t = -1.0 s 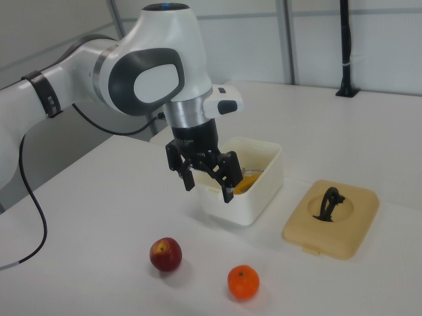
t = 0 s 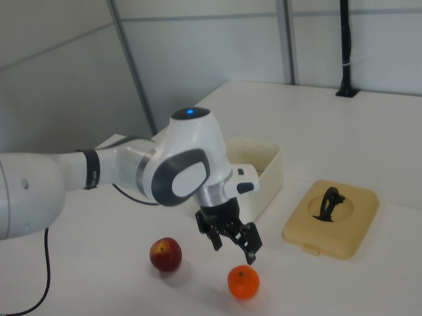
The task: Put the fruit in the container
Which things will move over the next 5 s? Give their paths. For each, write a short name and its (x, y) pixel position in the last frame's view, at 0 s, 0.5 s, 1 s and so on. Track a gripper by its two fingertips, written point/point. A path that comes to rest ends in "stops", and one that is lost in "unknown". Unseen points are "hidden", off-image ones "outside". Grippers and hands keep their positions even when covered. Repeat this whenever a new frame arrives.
orange: (243, 282) (242, 281) (240, 266) (236, 229) (232, 193) (235, 188) (240, 201) hidden hidden hidden hidden
gripper: (251, 260)/(221, 248) (256, 277)/(229, 266) (256, 282)/(235, 273) (250, 223)/(230, 211) (241, 187)/(230, 171) (237, 184)/(230, 167) (230, 177)/(218, 161) (201, 198)/(178, 186) (190, 232)/(168, 222) (183, 255)/(164, 248) (181, 263)/(165, 256)

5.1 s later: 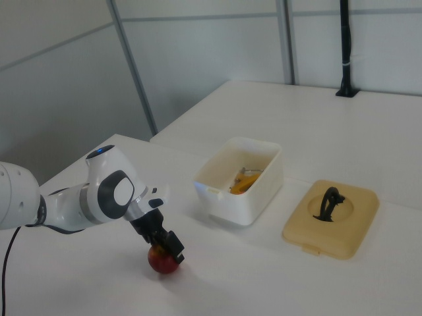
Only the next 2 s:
red apple: (164, 257) (186, 208) (207, 170) (222, 170) (237, 170)
gripper: (181, 261)/(165, 254) (204, 204)/(190, 191) (225, 179)/(217, 161) (233, 176)/(227, 154) (222, 179)/(208, 162)

